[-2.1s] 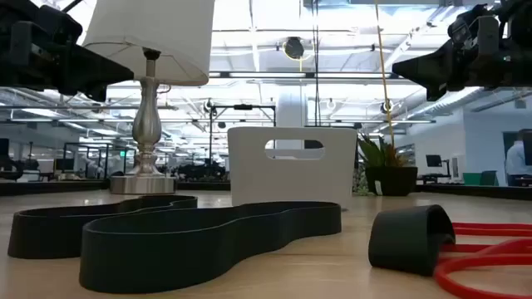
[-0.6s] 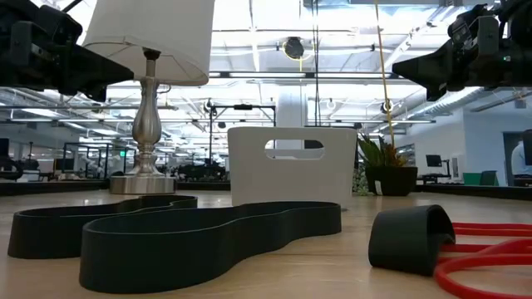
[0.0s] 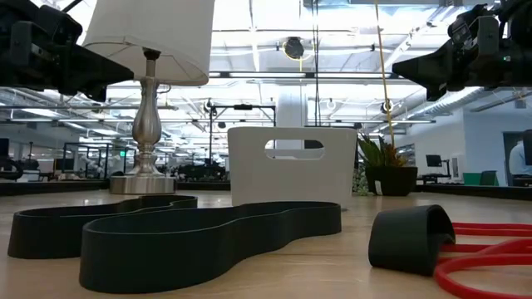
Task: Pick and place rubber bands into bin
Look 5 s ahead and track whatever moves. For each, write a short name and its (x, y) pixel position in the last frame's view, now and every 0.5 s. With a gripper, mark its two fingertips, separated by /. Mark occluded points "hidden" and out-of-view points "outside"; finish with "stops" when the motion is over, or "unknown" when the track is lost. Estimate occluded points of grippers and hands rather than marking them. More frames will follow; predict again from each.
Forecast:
robot's left gripper: (133, 76)/(129, 73) (133, 76)/(129, 73) (133, 76)/(129, 73) (133, 76)/(129, 73) (133, 76)/(129, 73) (133, 76)/(129, 74) (133, 74)/(129, 69) (134, 75)/(132, 70) (138, 77)/(138, 77) (143, 19)/(143, 19) (151, 97)/(151, 95)

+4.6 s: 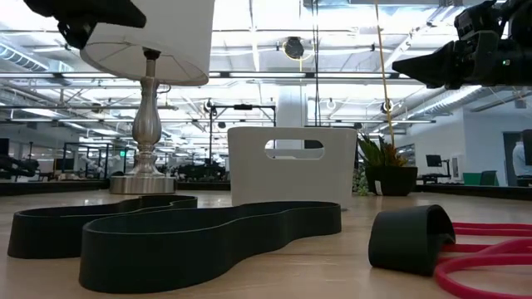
black rubber band: (101, 224) (101, 224) (101, 224) (101, 224) (102, 225) (103, 225) (112, 210) (156, 134) (199, 59) (246, 63) (271, 86)
robot's left gripper: (148, 23)/(148, 23) (148, 118)/(149, 116) (168, 163)/(171, 161) (200, 145)/(190, 141) (186, 170)/(174, 174) (185, 222)/(173, 238) (173, 230)/(172, 231) (184, 124)/(183, 124) (216, 21)/(216, 21) (252, 19)/(252, 19) (285, 81)/(285, 81)

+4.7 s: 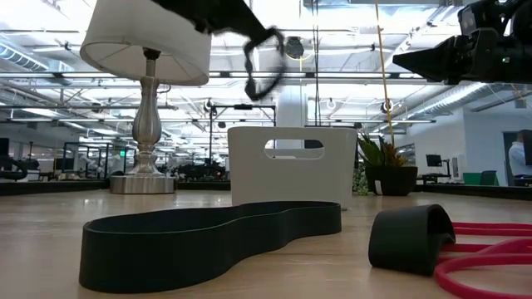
black rubber band: (264, 64) (275, 100) (287, 137) hidden hidden hidden hidden hidden hidden hidden hidden
robot's left gripper: (269, 38)/(269, 38) (290, 107)/(290, 108) (290, 119)/(291, 120) (290, 113)/(295, 117) (228, 37)/(228, 37) (199, 38)/(199, 38) (189, 76)/(189, 76) (204, 100)/(204, 100) (202, 109)/(202, 109) (203, 123)/(200, 123) (203, 126)/(201, 126)
robot's right gripper: (396, 79)/(396, 79) (396, 79)/(396, 79) (396, 79)/(395, 79) (396, 79)/(395, 79) (396, 79)/(395, 79) (396, 79)/(396, 79) (396, 79)/(396, 79) (402, 68)/(401, 68) (418, 11)/(409, 15) (430, 2)/(394, 22) (487, 158)/(436, 160)

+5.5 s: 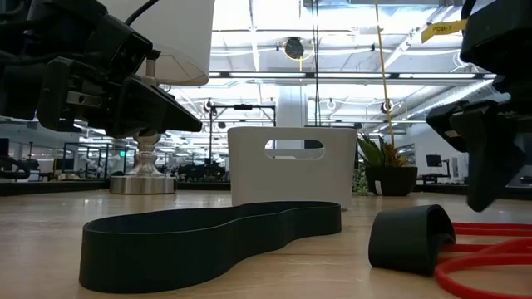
red rubber band: (495, 229) (495, 230) (495, 230) (493, 222) (480, 179) (375, 122) (301, 104) (313, 148) hidden hidden hidden
robot's left gripper: (203, 126)/(200, 127) (201, 132)/(199, 132) (199, 138)/(197, 138) (196, 148)/(194, 148) (196, 148)/(194, 148) (196, 149)/(193, 149) (195, 151)/(192, 152) (194, 155)/(191, 155) stops
robot's right gripper: outside/(469, 224) (523, 269)/(463, 249) (491, 268)/(464, 259) outside/(496, 297) (455, 199)/(455, 199) (336, 45)/(336, 45) (293, 52)/(293, 52) (311, 117)/(311, 117) (301, 108)/(301, 108) (324, 59)/(318, 63) (397, 42)/(381, 49)

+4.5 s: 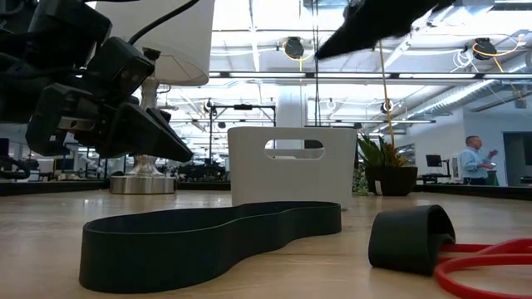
robot's left gripper: (193, 157)/(190, 158) (193, 156)/(191, 157) (194, 155)/(191, 157) (203, 140)/(200, 141) (151, 26)/(144, 24) outside outside outside outside (59, 77)/(57, 77) (213, 25)/(212, 25)
robot's right gripper: (324, 59)/(318, 63) (397, 42)/(381, 49) (377, 93)/(377, 93) (390, 93)/(390, 93) (398, 111)/(398, 111) (395, 113)/(395, 113) stops

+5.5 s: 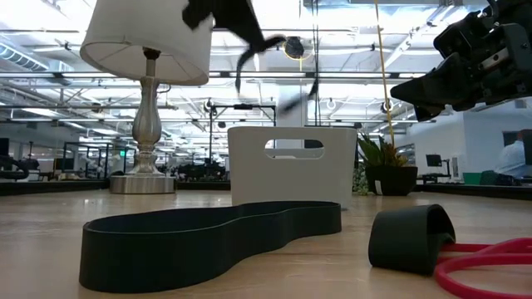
black rubber band: (277, 76) (286, 116) (290, 133) (293, 150) (297, 151) (297, 152) hidden hidden hidden hidden hidden
robot's left gripper: (264, 49)/(264, 49) (274, 82)/(274, 82) (284, 107)/(284, 107) (294, 136)/(294, 136) (308, 123)/(308, 123) (304, 128)/(304, 129) (304, 126)/(303, 132) (296, 32)/(291, 39) (185, 26)/(184, 26) (174, 56)/(174, 55) (161, 23)/(161, 23)

